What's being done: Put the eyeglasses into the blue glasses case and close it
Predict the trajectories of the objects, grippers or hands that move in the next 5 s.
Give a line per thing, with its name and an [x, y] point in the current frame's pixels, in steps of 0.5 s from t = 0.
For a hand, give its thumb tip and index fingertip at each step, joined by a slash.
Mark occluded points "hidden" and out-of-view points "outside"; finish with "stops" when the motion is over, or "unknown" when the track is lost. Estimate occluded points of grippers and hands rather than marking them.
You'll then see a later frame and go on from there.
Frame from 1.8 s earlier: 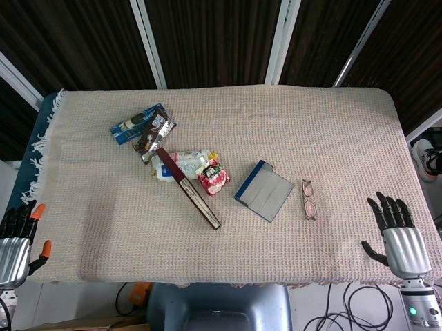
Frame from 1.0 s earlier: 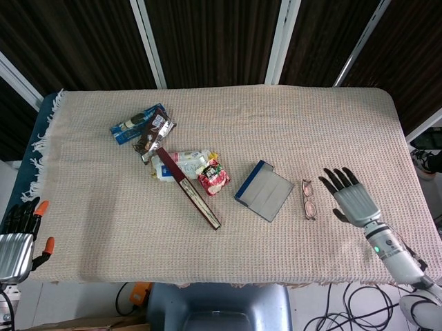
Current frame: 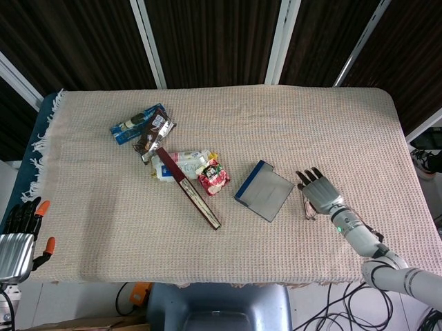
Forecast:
thin-framed eyeglasses: [309, 200] [319, 204] [323, 206] [323, 206] [322, 206] [319, 204] [303, 194] [273, 184] [261, 185] [256, 187] [255, 186]
right robot hand: [307, 194]/[299, 185] [324, 199]/[316, 188] [326, 200]/[319, 189] [321, 200]/[314, 191] [319, 199]/[313, 193] [318, 198]/[312, 193] [301, 188]/[296, 183] [271, 179]/[266, 175] [258, 181]/[253, 177] [253, 184]/[247, 179] [252, 185]/[244, 177]

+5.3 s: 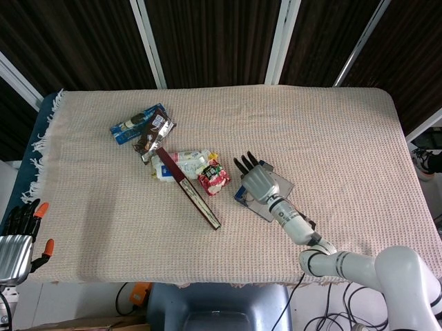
right robot hand: [251, 185]/[242, 177] [254, 183]/[245, 166] [253, 183]/[244, 165] [248, 184]/[238, 163] [248, 184]/[237, 163] [267, 189]/[258, 174] [279, 202]/[270, 189] [278, 205]/[268, 192] [278, 205]/[269, 192] [278, 204]/[269, 192] [274, 199]/[264, 186]

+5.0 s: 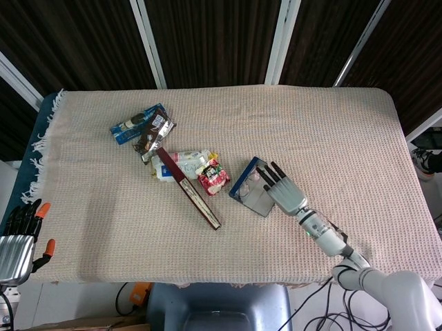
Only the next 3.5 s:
thin-framed eyeglasses: [249, 182] [244, 179] [245, 179] [255, 186] [270, 202] [270, 205] [266, 203] hidden
blue folding glasses case: [258, 187] [249, 180] [249, 180] [261, 188] [274, 202] [271, 204] [265, 200] [264, 197]
right robot hand: [274, 199]/[264, 186] [263, 189]/[255, 175] [257, 188]/[248, 175] [271, 200]/[263, 188] [280, 214]/[274, 202] [276, 212]/[270, 201] [268, 205]/[261, 192] [264, 199]/[256, 185]

